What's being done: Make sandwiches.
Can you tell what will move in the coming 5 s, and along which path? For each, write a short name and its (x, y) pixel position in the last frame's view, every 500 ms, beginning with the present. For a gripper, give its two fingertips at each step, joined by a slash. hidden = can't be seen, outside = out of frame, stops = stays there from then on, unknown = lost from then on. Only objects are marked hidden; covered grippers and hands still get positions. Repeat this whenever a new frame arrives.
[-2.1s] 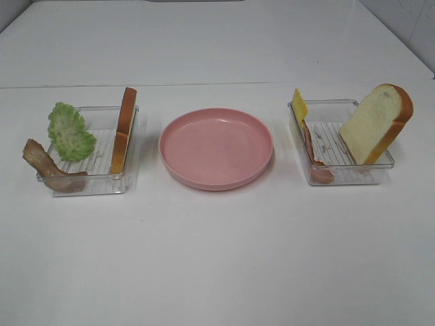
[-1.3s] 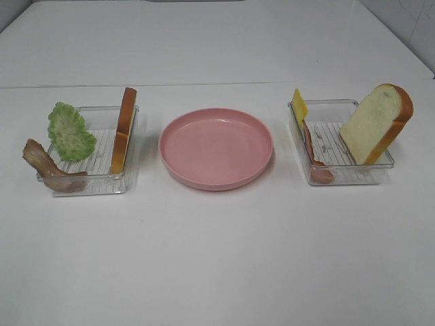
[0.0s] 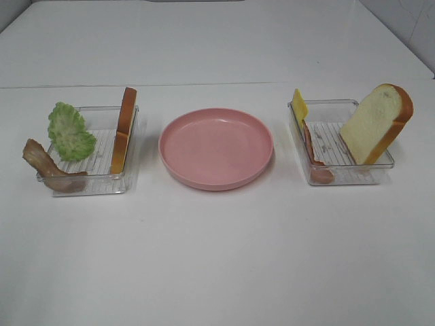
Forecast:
white bread slice: (124, 130) (124, 130) (124, 130) (124, 130) (124, 130) (124, 130) (125, 122) (129, 106) (171, 61) (206, 92) (228, 124)
left gripper: outside outside (32, 51)/(84, 50) (76, 72)/(125, 73) (98, 98)/(145, 101) (105, 117)/(143, 120) (112, 109)/(139, 112) (122, 86)/(137, 91) (152, 40)/(171, 44) (182, 77)/(202, 78) (202, 110)/(221, 109)

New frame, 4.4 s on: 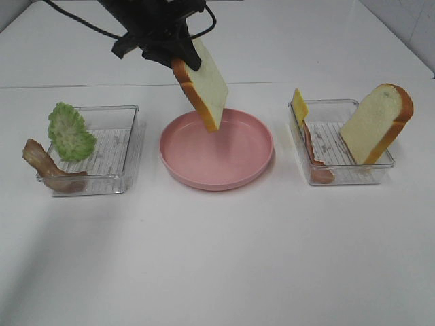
white bread slice: (200, 84) (226, 123) (235, 128) (228, 134) (220, 139) (216, 142) (218, 147) stops
left gripper: (177, 68)/(197, 69) (200, 109)/(219, 108) (209, 115)/(228, 113) (196, 124)/(229, 114) (184, 129)/(224, 117) (177, 124)/(216, 117) (176, 114)/(217, 111) (155, 81)/(198, 85) (102, 54)/(148, 56) (44, 68)/(93, 67) (19, 105)/(69, 106)

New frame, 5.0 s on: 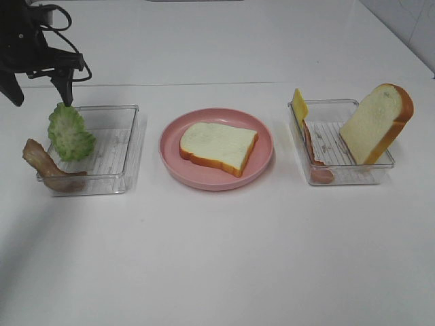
green lettuce leaf: (71, 133) (71, 133) (70, 133) (76, 121) (115, 82) (204, 79) (221, 95) (220, 114) (218, 134) (213, 139) (213, 139)
left gripper: (19, 105)/(69, 106) (34, 124)/(72, 124) (52, 124)/(60, 125) (59, 110)/(66, 111) (100, 72)/(106, 73) (193, 73)/(201, 72) (208, 88)/(216, 88) (204, 107)/(211, 107) (199, 126)/(206, 127) (177, 120)/(214, 118) (148, 77)/(189, 80)

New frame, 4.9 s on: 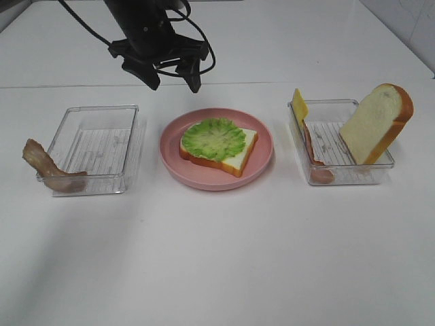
brown bacon strip: (52, 170) (52, 170) (52, 170) (52, 170) (52, 170) (52, 170) (52, 170) (52, 170) (54, 161) (77, 119) (121, 60)
left gripper: (155, 89)/(196, 92) (127, 42)/(172, 48) (62, 76)/(111, 83) (0, 117)/(49, 125) (0, 148)/(40, 149) (7, 158)/(50, 156) (19, 159)/(49, 158) (30, 156)/(44, 157) (36, 145)/(42, 146) (60, 102)/(68, 102) (109, 43)/(116, 41)

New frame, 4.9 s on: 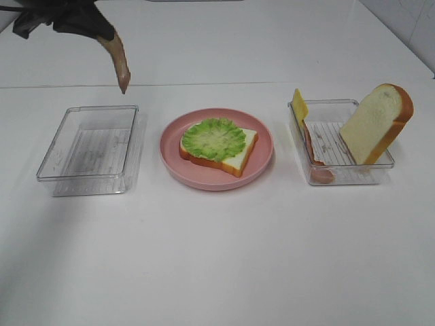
brown bacon strip: (116, 57) (151, 80) (186, 102) (219, 124) (215, 130) (212, 137) (210, 141) stops
left gripper: (105, 39)/(112, 38) (137, 64)/(144, 62) (169, 89)/(177, 86) (197, 111)/(206, 108) (167, 97)/(190, 94) (138, 83)/(173, 80) (120, 75)/(164, 71) outside outside outside outside

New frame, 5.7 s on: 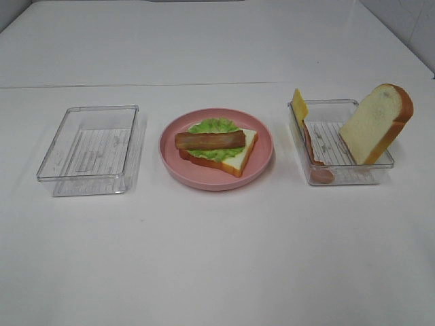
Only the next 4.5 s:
pinkish bacon strip: (315, 155) (315, 155) (315, 155) (315, 155) (315, 155) (314, 147) (313, 137) (313, 128) (290, 69) (225, 76)
right gripper: outside (411, 99)/(434, 109) (341, 81)/(390, 88) (296, 108)/(339, 110) (289, 125)/(329, 127) (296, 122)/(324, 124) (303, 117)/(320, 118) (311, 111)/(316, 112) (291, 52)/(295, 54) (221, 52)/(225, 56)

